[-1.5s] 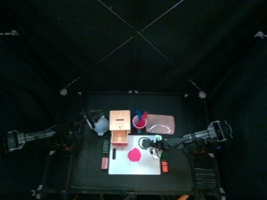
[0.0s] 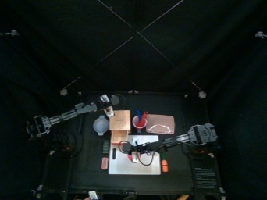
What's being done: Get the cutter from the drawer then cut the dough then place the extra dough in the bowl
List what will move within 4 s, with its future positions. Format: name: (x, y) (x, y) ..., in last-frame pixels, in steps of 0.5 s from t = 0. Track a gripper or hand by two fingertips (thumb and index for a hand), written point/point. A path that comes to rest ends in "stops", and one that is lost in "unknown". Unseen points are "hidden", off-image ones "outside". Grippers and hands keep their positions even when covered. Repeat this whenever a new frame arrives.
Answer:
wooden drawer with red front: (120, 137) (120, 137) (120, 137) (120, 137) (120, 136) (120, 132) (120, 129) (120, 127) (120, 125)
left gripper: (112, 114)/(110, 111) (114, 113)/(113, 111) (116, 113)/(115, 110) (118, 112)/(117, 110) stops
right gripper: (133, 152)/(133, 149) (130, 152)/(130, 149) (127, 152)/(127, 149) (124, 151)/(124, 149) (124, 149)/(124, 147) (124, 146)/(124, 143) (124, 144)/(124, 141) (123, 141)/(123, 139) (123, 138)/(123, 136)
hand on the left: outside outside outside (96, 194)/(95, 187) (96, 194)/(95, 187) (96, 196)/(96, 189) (98, 195)/(98, 188) (99, 195)/(99, 189) (99, 196)/(100, 190)

